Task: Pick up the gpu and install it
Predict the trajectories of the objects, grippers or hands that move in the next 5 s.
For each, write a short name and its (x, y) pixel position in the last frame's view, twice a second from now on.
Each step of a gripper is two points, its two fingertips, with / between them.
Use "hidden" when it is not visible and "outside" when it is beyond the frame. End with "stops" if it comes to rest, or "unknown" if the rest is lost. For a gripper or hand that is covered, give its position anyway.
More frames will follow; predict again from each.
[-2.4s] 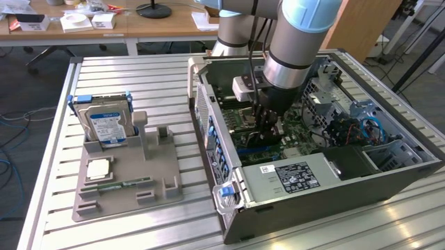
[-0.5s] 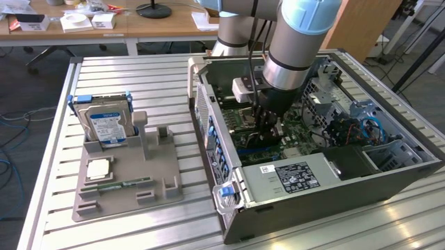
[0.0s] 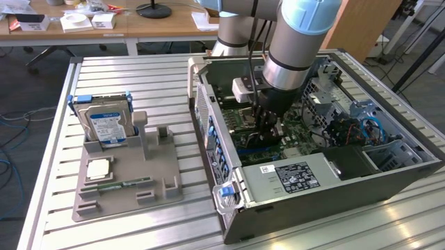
gripper: (256, 136)/(258, 142) (256, 137)/(258, 142) (256, 137)/(258, 142) (256, 137)/(258, 142) (255, 136)/(259, 143) (256, 134)/(259, 142) (257, 130)/(260, 138) (258, 125)/(262, 133) (260, 122)/(263, 130) (261, 118)/(265, 126) (263, 113)/(267, 121)

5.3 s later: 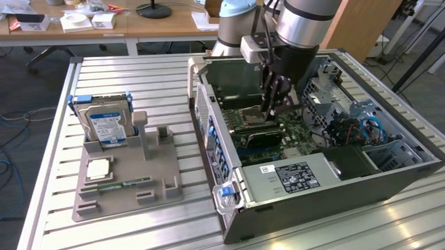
gripper: (263, 111)/(268, 119) (264, 111)/(268, 119) (264, 111)/(268, 119) (264, 111)/(268, 119) (265, 114)/(266, 116) (266, 115)/(266, 115) (265, 117)/(265, 117) (264, 119)/(264, 120) (263, 122)/(263, 122) stops

